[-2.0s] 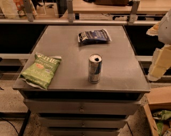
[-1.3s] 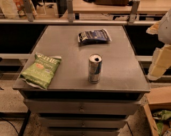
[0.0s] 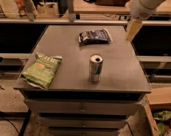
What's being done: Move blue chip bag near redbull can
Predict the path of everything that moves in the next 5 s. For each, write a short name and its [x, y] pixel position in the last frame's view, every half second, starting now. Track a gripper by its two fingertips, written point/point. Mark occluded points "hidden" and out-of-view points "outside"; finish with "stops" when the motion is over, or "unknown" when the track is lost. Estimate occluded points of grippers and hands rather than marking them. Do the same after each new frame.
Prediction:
robot gripper: [128, 40]/[126, 5] [123, 41]/[123, 6] [118, 41]/[120, 7] [114, 41]/[117, 7] [107, 39]/[112, 9] [102, 39]/[107, 14] [99, 39]/[103, 18] [99, 41]/[102, 21] [99, 43]/[103, 25] [100, 39]/[101, 33] [100, 37]/[101, 35]

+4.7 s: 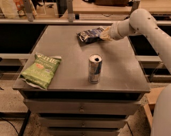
blue chip bag: [92, 35] [93, 35] [94, 36] [95, 37] stops
robot gripper: [100, 37]/[100, 35] [101, 37]/[101, 35] [102, 37]/[102, 35] [104, 38]/[104, 36] [106, 43]/[106, 40] [106, 43]/[106, 41] [105, 45]/[106, 36] [103, 47]/[106, 29] [103, 52]/[108, 20] [99, 46]/[103, 25] [97, 40]/[99, 30]

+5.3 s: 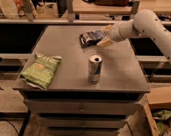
blue chip bag: [96, 37] [96, 37] [96, 37] [95, 36] [96, 37] [98, 40] [99, 42] [101, 45] [103, 48] [104, 51] [105, 54]
robot gripper: [98, 45]/[101, 29] [96, 44]/[98, 31] [95, 44]/[98, 32] [97, 41]/[98, 35] [100, 40]/[100, 36] [103, 40]/[103, 36] [106, 40]/[107, 36] [106, 42]/[108, 38] [107, 44]/[108, 40] [110, 46]/[111, 42] [111, 50]/[112, 45]

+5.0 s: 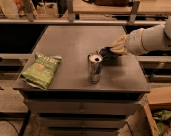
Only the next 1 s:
blue chip bag: [105, 54] [107, 57] [108, 60]
robot gripper: [111, 50]/[112, 45] [111, 59]/[114, 37] [111, 69]/[117, 29]

